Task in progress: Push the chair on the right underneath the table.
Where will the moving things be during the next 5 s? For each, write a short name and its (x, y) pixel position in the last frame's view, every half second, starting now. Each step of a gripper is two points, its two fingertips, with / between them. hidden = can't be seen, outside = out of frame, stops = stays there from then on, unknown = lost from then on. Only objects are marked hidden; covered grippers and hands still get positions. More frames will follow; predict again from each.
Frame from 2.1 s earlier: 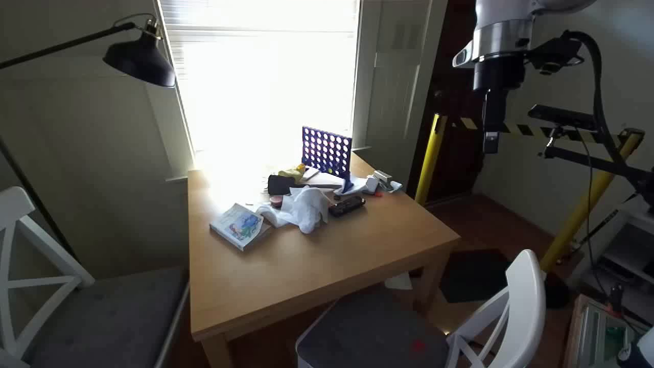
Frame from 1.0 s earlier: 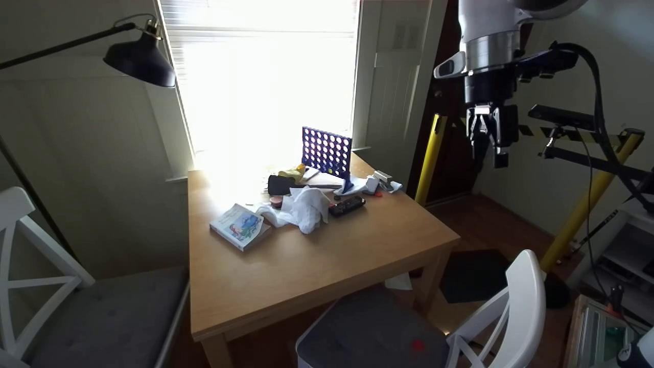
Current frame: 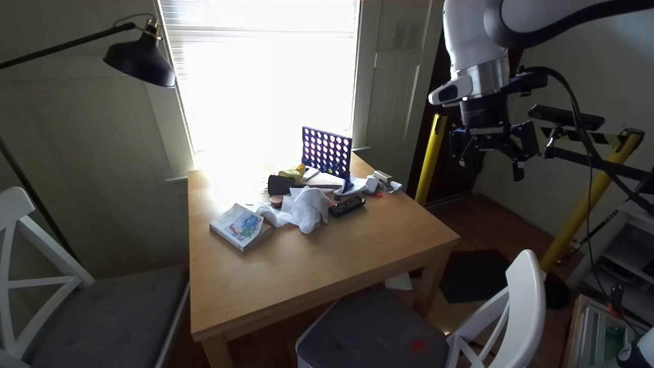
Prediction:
gripper: (474, 175)/(517, 178) (471, 180)/(516, 183) (501, 206)/(555, 209) (524, 227)/(581, 232) (526, 234)/(583, 238) (517, 256)/(571, 262) (494, 251)/(544, 261) (496, 272)/(546, 277) (496, 289)/(545, 292) (496, 293)/(545, 296) (483, 300)/(529, 304)

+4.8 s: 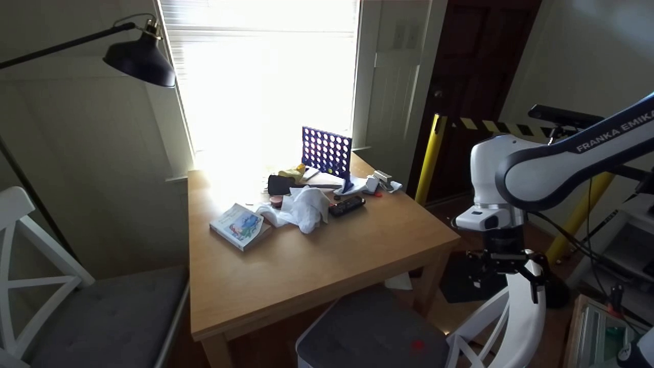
white chair with gray cushion: (421, 339) (421, 339) (421, 339) (421, 339) (421, 339) (421, 339) (421, 339) (421, 339) (420, 339) (417, 339) (405, 338)
gripper: (486, 296)/(533, 299) (481, 299)/(526, 304) (489, 300)/(536, 304) (502, 296)/(552, 297) (491, 293)/(539, 296) (500, 305)/(548, 305) (503, 316)/(549, 313) (514, 320)/(550, 318) (515, 317)/(547, 316) (513, 317)/(544, 316) (493, 314)/(524, 312)

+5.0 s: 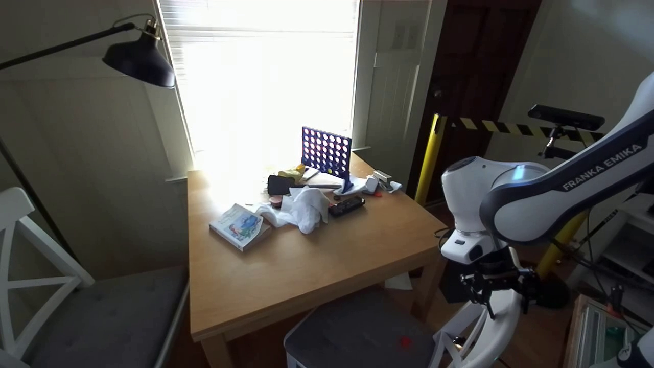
white chair with gray cushion: (405, 338) (383, 336) (363, 333) (350, 330) (344, 328) stops
gripper: (493, 314)/(524, 312) (461, 306)/(489, 305) (426, 300)/(453, 302) (398, 298)/(422, 304) (383, 291)/(414, 300) (380, 281)/(417, 289) (398, 260)/(438, 271) (411, 269)/(453, 281) (411, 269)/(453, 281) (413, 274)/(455, 290) (401, 279)/(438, 307)

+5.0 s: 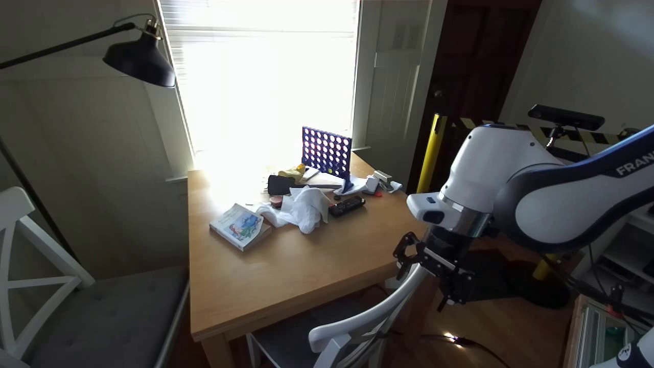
white chair with gray cushion: (343, 328) (343, 328) (343, 328) (343, 328) (343, 328) (343, 328) (343, 328) (337, 328) (325, 327) (315, 324) (309, 320)
gripper: (401, 279)/(438, 307) (397, 279)/(431, 311) (394, 289)/(430, 320) (384, 290)/(416, 320) (386, 297)/(400, 311) (387, 298)/(395, 307) (386, 298)/(394, 308) (372, 306)/(378, 317) (346, 309)/(351, 320) (317, 307)/(320, 319) (304, 295)/(307, 307)

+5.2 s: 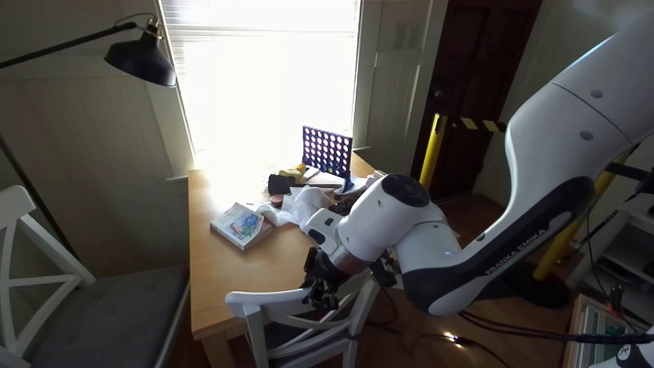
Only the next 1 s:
gripper: (304, 291)/(306, 302) (302, 279)/(307, 299) (283, 251)/(302, 291)

